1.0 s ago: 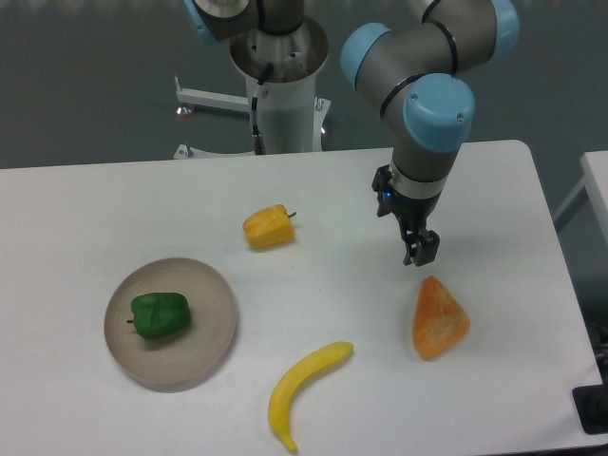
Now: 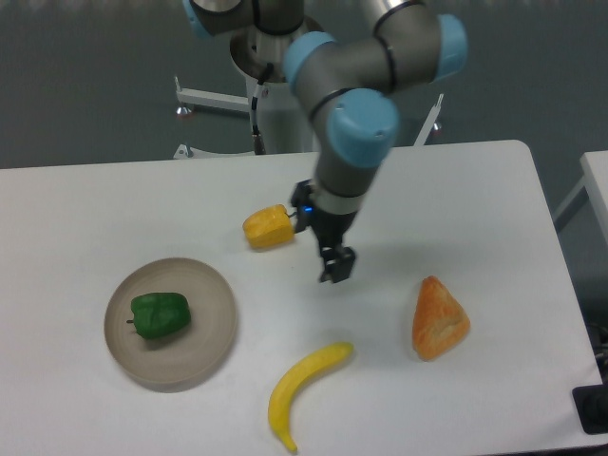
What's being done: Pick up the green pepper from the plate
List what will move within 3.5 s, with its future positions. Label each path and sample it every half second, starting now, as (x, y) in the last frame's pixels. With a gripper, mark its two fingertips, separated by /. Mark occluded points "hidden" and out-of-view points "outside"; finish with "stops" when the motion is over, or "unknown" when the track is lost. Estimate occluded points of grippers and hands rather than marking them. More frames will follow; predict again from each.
green pepper: (160, 315) (160, 315) (160, 315) (159, 317) (159, 318) (195, 304) (260, 278) (303, 260)
gripper: (330, 276)/(305, 231) (226, 306)/(201, 262) (165, 327)/(146, 283) (165, 333)/(147, 289) (174, 336)/(160, 300) (171, 318)/(166, 307) (245, 285)/(238, 275) (345, 256)/(338, 246)

